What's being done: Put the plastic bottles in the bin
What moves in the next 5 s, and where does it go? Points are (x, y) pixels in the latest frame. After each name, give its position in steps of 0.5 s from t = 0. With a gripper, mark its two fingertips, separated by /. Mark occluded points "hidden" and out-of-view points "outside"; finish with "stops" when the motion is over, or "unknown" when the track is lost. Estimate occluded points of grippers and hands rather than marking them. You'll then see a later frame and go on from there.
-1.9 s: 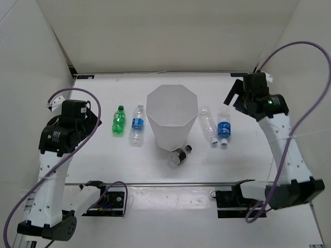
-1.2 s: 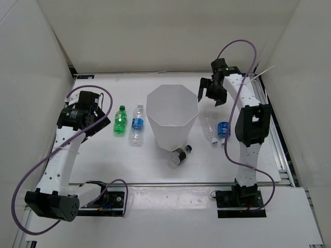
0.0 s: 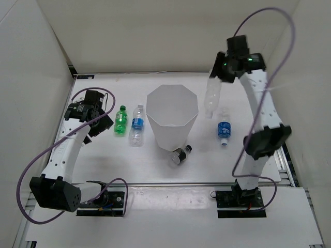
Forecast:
clear unlabelled bottle: (213, 95) (182, 92) hidden hidden hidden hidden hidden hidden hidden hidden hidden
bottle with dark blue label: (224, 126) (224, 126) (223, 124) (223, 121) (217, 114) (182, 120) (167, 126) (170, 128) (167, 129) stops
green bottle: (121, 121) (121, 121) (121, 121) (121, 121) (121, 121) (121, 121) (121, 121) (121, 121) (120, 87) (161, 96) (169, 112)
robot's left gripper: (90, 140)/(107, 128) (91, 143)/(107, 130) (91, 146)/(107, 134) (92, 146)/(108, 134) (91, 148)/(107, 136) (93, 143)/(109, 130) (108, 120)/(123, 112) (114, 124)/(129, 118) (111, 94)/(123, 87) (149, 76)/(168, 73) (107, 82)/(124, 70)
robot's right gripper: (211, 78)/(221, 81) (180, 66)/(193, 64) (225, 79)/(247, 83) (215, 129)/(230, 134) (214, 111)/(224, 114) (180, 78)/(196, 77) (172, 93)/(192, 89) (184, 103)/(204, 99) (191, 101)/(211, 98) (196, 102)/(215, 103) (205, 105)/(224, 109)

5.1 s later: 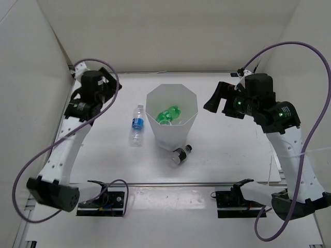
bottle with light blue label: (137, 126) (137, 126) (136, 128) (132, 45) (178, 86) (175, 97) (172, 99) (169, 96) stops
small bottle with black label: (179, 156) (179, 156) (179, 156) (179, 156) (179, 156) (179, 156) (180, 155) (180, 155) (185, 152) (188, 97) (178, 113)
robot's left gripper: (103, 95)/(118, 83) (124, 120)/(139, 112) (132, 126)/(143, 122) (126, 46)/(140, 40) (164, 79)/(184, 80) (112, 69)/(134, 64) (100, 90)/(122, 82) (94, 97)/(116, 89) (86, 104)/(106, 95) (93, 111)/(113, 102) (98, 122)/(118, 112)
robot's right gripper: (205, 107)/(222, 111) (202, 109)/(219, 112) (203, 112)/(220, 116) (203, 119)/(220, 125) (205, 125)/(218, 137) (197, 138)/(207, 154) (183, 146)/(195, 160) (177, 147)/(186, 158) (184, 146)/(190, 153) (192, 86)/(198, 92) (184, 87)/(202, 93)

